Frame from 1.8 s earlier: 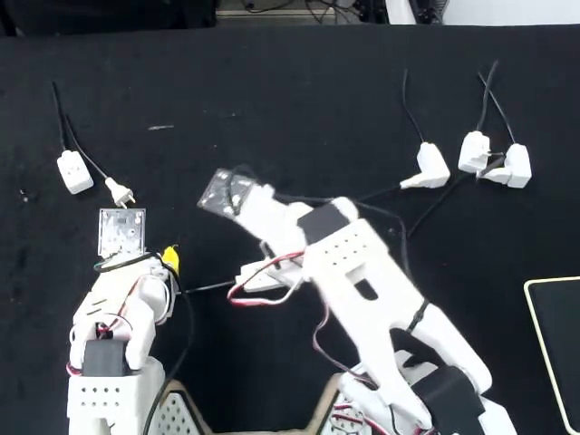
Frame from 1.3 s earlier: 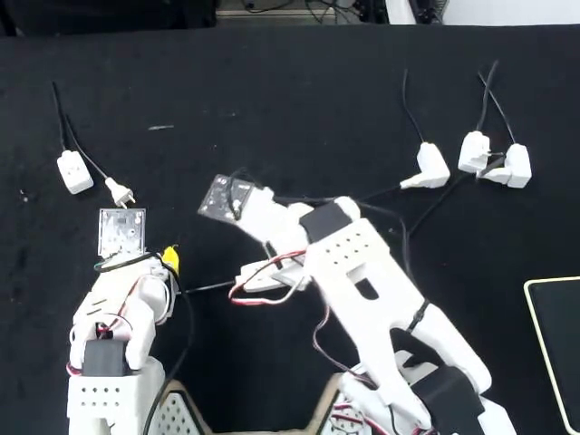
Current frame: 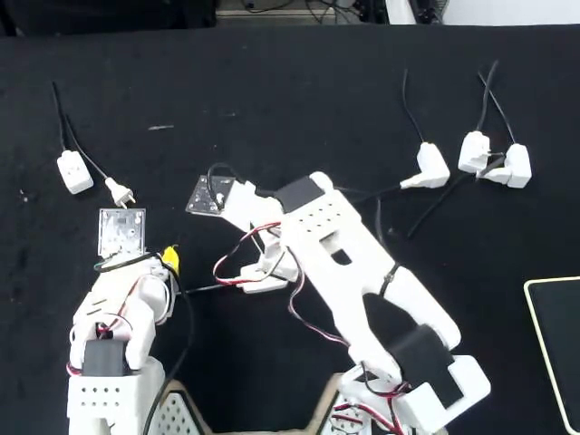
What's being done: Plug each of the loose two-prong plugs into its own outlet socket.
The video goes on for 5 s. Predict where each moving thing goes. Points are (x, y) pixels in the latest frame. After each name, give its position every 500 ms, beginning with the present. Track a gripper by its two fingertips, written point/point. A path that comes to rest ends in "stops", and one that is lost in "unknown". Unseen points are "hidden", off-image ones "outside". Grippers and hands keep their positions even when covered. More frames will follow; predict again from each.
white outlet socket with black cord: (263, 278) (263, 279) (262, 281) (262, 282) (260, 279) (259, 275) (313, 220) (382, 152) (380, 143) (389, 157) (398, 160)
left gripper: (171, 247)/(163, 250) (168, 247)/(159, 250) (164, 247)/(156, 250) (160, 247)/(152, 250) (120, 244)/(114, 249) (80, 241)/(76, 248) (74, 239)/(70, 247) stops
right gripper: (267, 275)/(274, 263) (266, 276)/(272, 265) (264, 278)/(270, 266) (263, 280)/(268, 268) (262, 278)/(267, 267) (260, 277)/(266, 265) (316, 221)/(326, 212) (387, 152)/(401, 147) (388, 147)/(403, 145) (397, 161)/(414, 161) (399, 156)/(422, 156)

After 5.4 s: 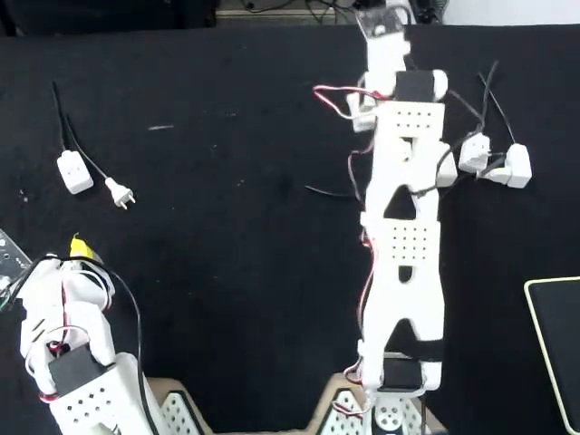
left gripper: (75, 237)/(71, 245) (75, 237)/(71, 245) (81, 235)/(77, 243) (92, 234)/(87, 241) (110, 234)/(103, 241) (113, 220)/(96, 227) (103, 198)/(72, 204) (87, 158)/(53, 167) (80, 152)/(47, 165) (91, 152)/(54, 167) (84, 153)/(58, 166)
right gripper: (376, 131)/(405, 131) (381, 91)/(411, 91) (324, 147)/(350, 139) (287, 202)/(309, 190) (278, 221)/(298, 209) (273, 228)/(292, 216) (265, 236)/(283, 225) stops

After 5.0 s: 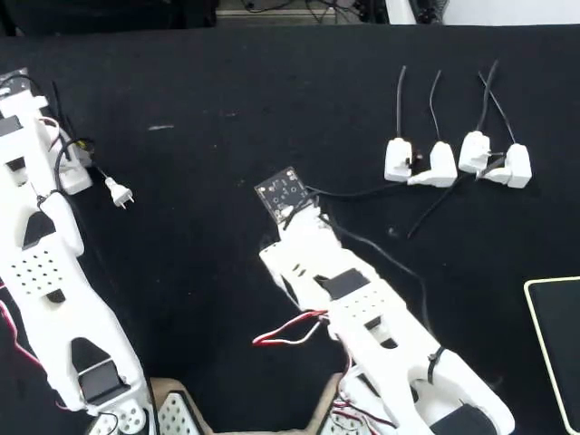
white outlet socket with black cord: (74, 171) (54, 184) (97, 213) (140, 243) (182, 272) (223, 296) (230, 301) (228, 300) (244, 304) (256, 306) (256, 307)
left gripper: (84, 153)/(58, 166) (60, 163)/(45, 169) (108, 194)/(93, 196) (156, 225)/(140, 223) (205, 256)/(188, 250) (218, 277)/(204, 270) (220, 284)/(207, 278) (219, 288)/(205, 281) (236, 286)/(222, 280) (257, 253)/(242, 249) (258, 237)/(244, 235)
right gripper: (266, 237)/(284, 226) (266, 237)/(284, 226) (274, 231)/(292, 221) (283, 225)/(301, 217) (292, 219)/(309, 213) (293, 216)/(308, 210) (294, 216)/(308, 210) (294, 217)/(308, 212) (320, 210)/(335, 206) (340, 204)/(355, 202) (341, 204)/(355, 201)

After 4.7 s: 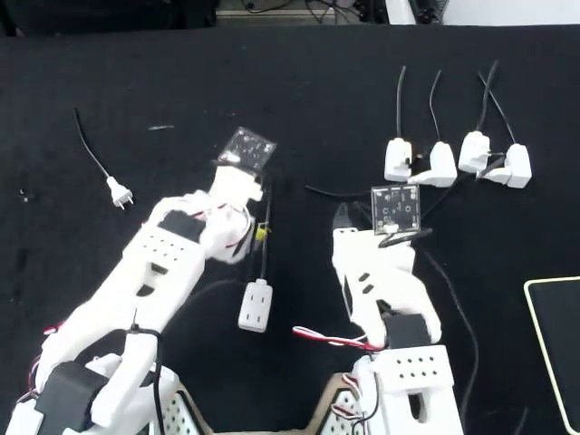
white outlet socket with black cord: (256, 306) (256, 307) (249, 314) (220, 337) (224, 333) (243, 310) (262, 288) (266, 284) (262, 288) (254, 298) (250, 303)
left gripper: (263, 232)/(248, 230) (255, 240)/(241, 238) (238, 252)/(225, 250) (196, 286)/(182, 282) (190, 331)/(177, 325) (216, 299)/(203, 294) (241, 267)/(228, 263) (216, 234)/(202, 233) (185, 226)/(170, 229) (162, 257)/(147, 261) (140, 232)/(121, 239)

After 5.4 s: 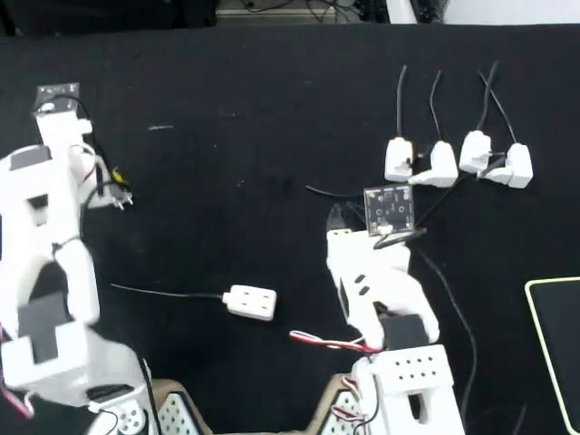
white two-prong plug with black cord: (120, 192) (120, 192) (123, 201) (140, 218) (188, 241) (212, 248) stops
left gripper: (121, 177)/(98, 188) (128, 169)/(102, 180) (128, 179)/(109, 186) (146, 201)/(134, 201) (209, 228)/(189, 222) (225, 230)/(200, 224) (200, 220)/(179, 220) (174, 230)/(156, 234) (148, 240)/(133, 247) (135, 245)/(122, 254) (137, 244)/(123, 253)
right gripper: (336, 204)/(351, 202) (336, 204)/(351, 202) (336, 204)/(351, 202) (336, 204)/(351, 202) (336, 204)/(351, 202) (330, 206)/(345, 204) (306, 214)/(321, 209) (269, 225)/(283, 215) (231, 235)/(245, 222) (214, 246)/(226, 230) (218, 255)/(228, 237)

